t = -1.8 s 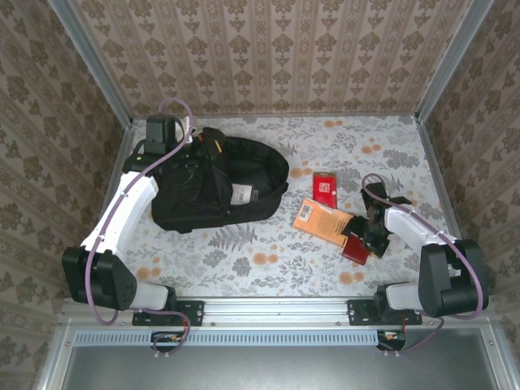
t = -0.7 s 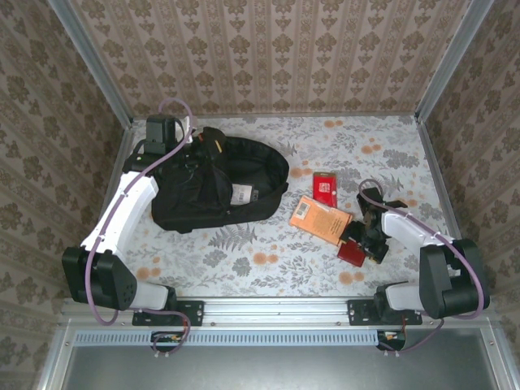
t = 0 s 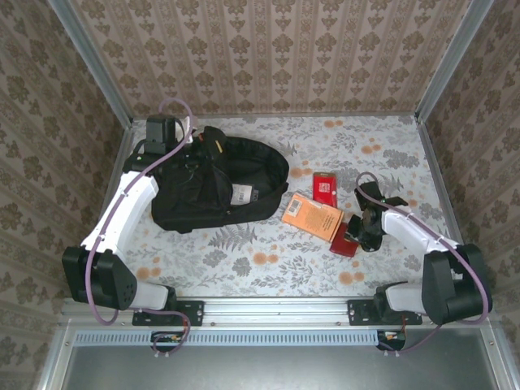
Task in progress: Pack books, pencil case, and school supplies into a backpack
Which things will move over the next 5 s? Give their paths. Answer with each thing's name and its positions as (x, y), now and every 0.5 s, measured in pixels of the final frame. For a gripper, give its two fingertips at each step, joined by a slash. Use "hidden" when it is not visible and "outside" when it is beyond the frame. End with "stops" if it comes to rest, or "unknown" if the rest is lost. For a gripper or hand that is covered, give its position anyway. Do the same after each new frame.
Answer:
black backpack: (218, 182) (218, 182) (218, 183) (219, 183) (219, 183) (220, 184) (223, 186) (226, 188) stops
dark red wallet: (345, 241) (352, 237) (359, 234) (362, 234) (362, 234) (358, 230) (339, 207) (320, 183) (285, 177) (239, 183) (230, 186)
orange paperback book: (313, 217) (313, 217) (313, 217) (313, 217) (313, 217) (313, 217) (315, 218) (318, 219) (321, 221) (325, 223) (326, 223)
robot's left gripper: (206, 146)/(206, 146) (207, 147)/(208, 147) (213, 148)/(214, 147) (220, 149)/(220, 148) (220, 149)/(220, 148) (220, 149)/(220, 148) (220, 149)/(220, 148) (230, 151)/(230, 151) (233, 148)/(234, 148) (221, 138)/(222, 138) (214, 139)/(215, 138)
robot's right gripper: (350, 239)/(359, 244) (354, 235)/(362, 240) (350, 209)/(358, 213) (347, 208)/(370, 219) (351, 230)/(377, 244) (351, 230)/(374, 244) (354, 224)/(371, 235) (335, 189)/(352, 198) (260, 169)/(276, 174) (225, 174)/(245, 182) (230, 173)/(254, 177)

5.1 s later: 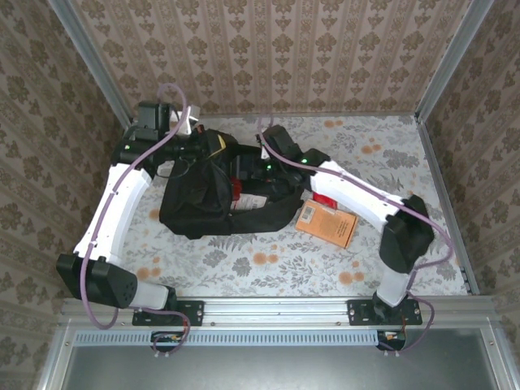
black backpack: (228, 188) (227, 188) (227, 188) (227, 188) (223, 188) (217, 189) (216, 189) (216, 189) (214, 190) (211, 191) (207, 193)
orange paperback book: (326, 223) (326, 223) (321, 228) (316, 233) (300, 239) (289, 240) (287, 240) (287, 240) (281, 239) (275, 235) (272, 224)
robot's left gripper: (210, 142)/(211, 141) (202, 152)/(203, 151) (202, 156)/(203, 155) (196, 155)/(197, 154) (196, 155)/(197, 155) (200, 156)/(200, 155) (201, 159)/(202, 158) (198, 159)/(199, 158) (199, 160)/(199, 159) (199, 161)/(200, 160) (204, 163)/(204, 163)
robot's right gripper: (237, 168)/(264, 169) (306, 154)/(335, 161) (333, 194)/(359, 204) (319, 221)/(344, 232) (304, 237)/(320, 244) (294, 231)/(303, 237) (291, 229)/(302, 235) (293, 252)/(307, 258) (285, 247)/(298, 254) (279, 240)/(290, 246) (272, 226)/(282, 233)

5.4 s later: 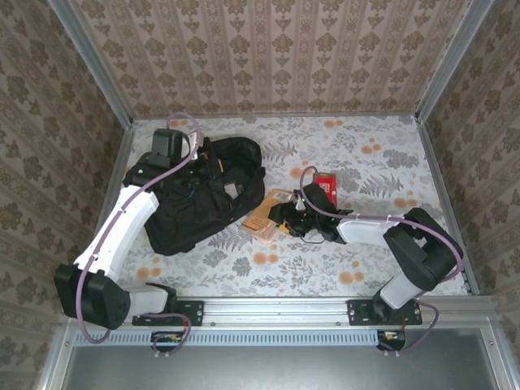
black backpack: (203, 194) (204, 197) (206, 199) (217, 201) (226, 204) (233, 208) (230, 210) (226, 210) stops
orange paperback book: (271, 215) (278, 206) (282, 198) (277, 190) (273, 185) hidden hidden hidden hidden hidden hidden
robot's left gripper: (206, 164)/(206, 164) (205, 166)/(206, 165) (215, 161)/(216, 161) (222, 161)/(224, 160) (228, 161)/(231, 160) (243, 161)/(246, 160) (242, 161)/(245, 160) (226, 158)/(228, 157) (230, 158)/(232, 157) (233, 165)/(235, 164) (229, 162)/(230, 160)
robot's right gripper: (269, 216)/(278, 223) (272, 215)/(275, 217) (293, 198)/(297, 199) (290, 181)/(294, 181) (268, 194)/(272, 196) (240, 199)/(243, 201) (220, 199)/(234, 207) (235, 195)/(253, 197) (292, 158)/(311, 163) (317, 179)/(344, 184) (317, 183)/(343, 185)

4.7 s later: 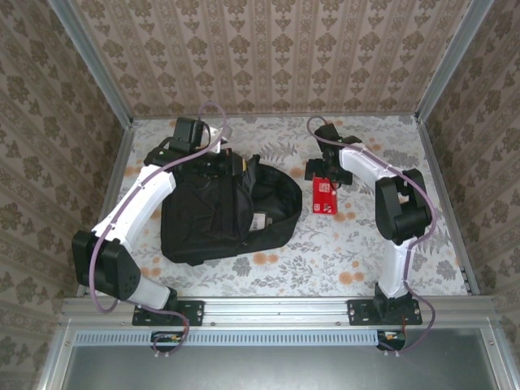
black backpack: (226, 210) (226, 210) (226, 210) (226, 210) (225, 210) (221, 210) (214, 209) (205, 207) (200, 206) (195, 205) (194, 205)
bright red stationery pack: (325, 193) (326, 194) (319, 200) (308, 209) (298, 211) (292, 212) (284, 214) (273, 216) (266, 218) stops
robot's left gripper: (231, 163)/(233, 162) (227, 160)/(229, 159) (226, 160)/(228, 159) (225, 159)/(227, 158) (226, 160)/(227, 158) (226, 160)/(227, 159) (226, 160)/(227, 159) (225, 160)/(226, 159) (203, 160)/(204, 160) (207, 164)/(207, 164) (208, 164)/(208, 164)
robot's right gripper: (315, 177)/(342, 179) (318, 184)/(343, 187) (316, 192)/(332, 194) (308, 203)/(322, 207) (300, 194)/(307, 201) (300, 204)/(301, 205) (292, 203)/(294, 207) (277, 206)/(280, 208) (275, 210)/(279, 213) (257, 206)/(263, 210) (261, 214)/(264, 215)

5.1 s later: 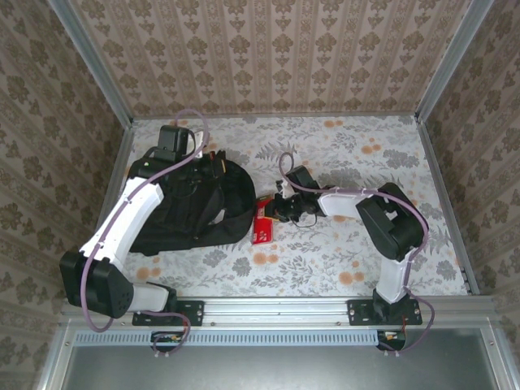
black backpack: (194, 205) (207, 206) (220, 207) (230, 208) (239, 210) stops
bright red stationery pack: (263, 219) (291, 204) (314, 192) hidden hidden hidden (252, 206) (253, 207) hidden hidden (253, 207)
robot's left gripper: (208, 164)/(208, 164) (217, 162)/(217, 162) (247, 159)/(247, 159) (257, 160)/(257, 160) (255, 158)/(255, 158) (248, 154)/(248, 154) (240, 155)/(241, 154) (241, 161)/(242, 160) (273, 175)/(275, 174) (265, 168)/(267, 167) (251, 162)/(253, 160)
robot's right gripper: (265, 214)/(267, 215) (299, 209)/(301, 210) (315, 185)/(317, 186) (281, 188)/(283, 189) (257, 193)/(259, 194) (241, 188)/(251, 197) (251, 190)/(270, 197) (278, 173)/(300, 176) (307, 182)/(327, 188) (291, 202)/(303, 201) (260, 228)/(268, 219)

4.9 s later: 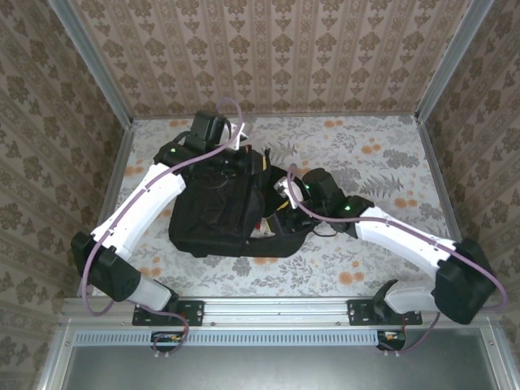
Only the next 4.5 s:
robot's left gripper: (251, 159)/(253, 158) (247, 161)/(249, 160) (245, 160)/(247, 158) (238, 166)/(247, 157) (192, 197)/(203, 182) (176, 251)/(182, 233) (188, 231)/(190, 220) (178, 225)/(178, 224) (171, 226)/(171, 225) (168, 217)/(168, 215)
robot's right gripper: (266, 221)/(275, 213) (255, 237)/(262, 229) (256, 245)/(259, 241) (260, 245)/(260, 245) (259, 242)/(259, 241) (259, 241)/(259, 241) (259, 242)/(259, 242) (262, 242)/(262, 241) (272, 241)/(272, 241) (287, 235)/(287, 235)

